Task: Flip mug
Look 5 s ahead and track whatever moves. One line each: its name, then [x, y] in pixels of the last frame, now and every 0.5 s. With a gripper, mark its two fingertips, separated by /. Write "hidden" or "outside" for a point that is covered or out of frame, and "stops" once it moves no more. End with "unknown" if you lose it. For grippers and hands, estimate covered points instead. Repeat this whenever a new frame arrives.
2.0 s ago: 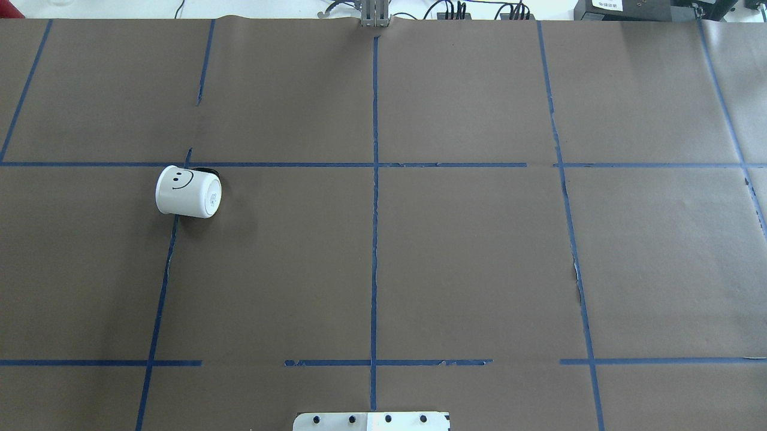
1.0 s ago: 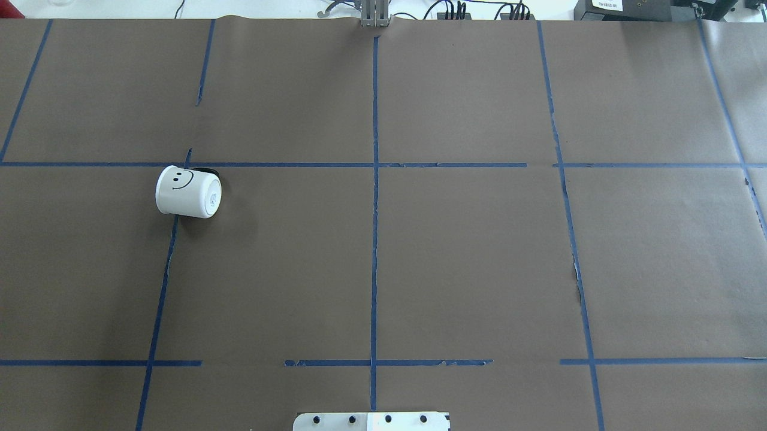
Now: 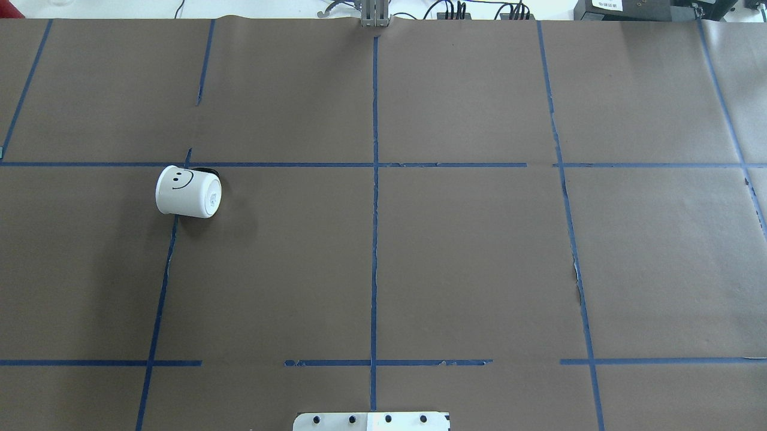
white smiley mug: [188, 192] [188, 192] [188, 192] [188, 192] [188, 192] [188, 192] [188, 192] [189, 193] [191, 194] [191, 191] [203, 180]
robot's left gripper: outside [55, 155]/[81, 137] [101, 153]/[112, 122] [123, 161]/[131, 139] [134, 173]/[144, 157] [140, 180]/[147, 166] [162, 188]/[168, 175] [180, 189]/[186, 176] [191, 188]/[193, 183] [190, 187]/[190, 186] [204, 170]/[205, 169]

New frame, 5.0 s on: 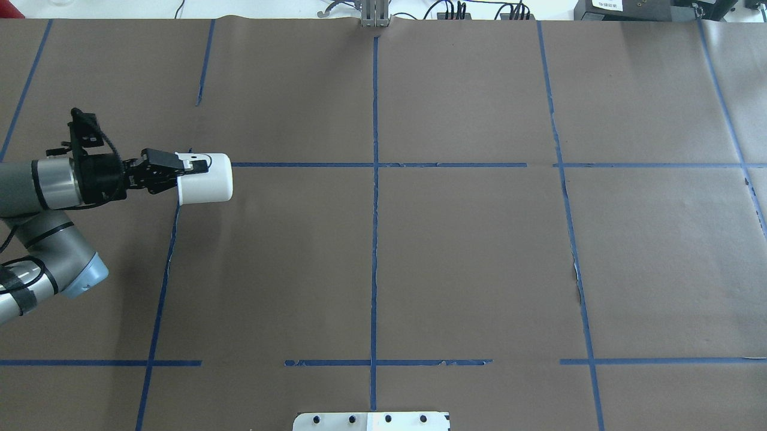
white smiley mug: [205, 178] [262, 156] [317, 153] [343, 182] [357, 186] [364, 185] [369, 190] [373, 194] [373, 198] stops
robot's left gripper: [207, 169]/[207, 168] [271, 134]/[272, 132] [339, 137]/[341, 136] [362, 175]/[364, 174] [376, 183]/[378, 183] [385, 189]/[387, 188] [388, 195]/[390, 195] [391, 198]/[394, 198] [392, 201]/[394, 201] [391, 203]/[393, 203] [375, 201]/[405, 201]

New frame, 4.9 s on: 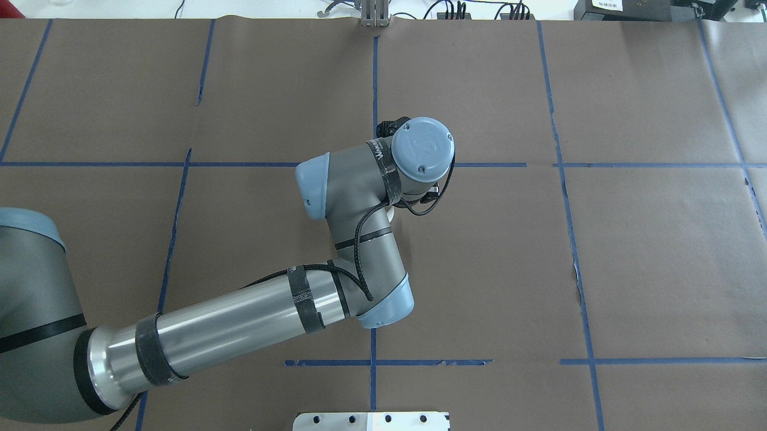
robot's left gripper: [379, 202]/[402, 202] [362, 177]/[408, 179] [298, 119]/[348, 126] [122, 74]/[176, 89] outside outside outside outside outside outside outside

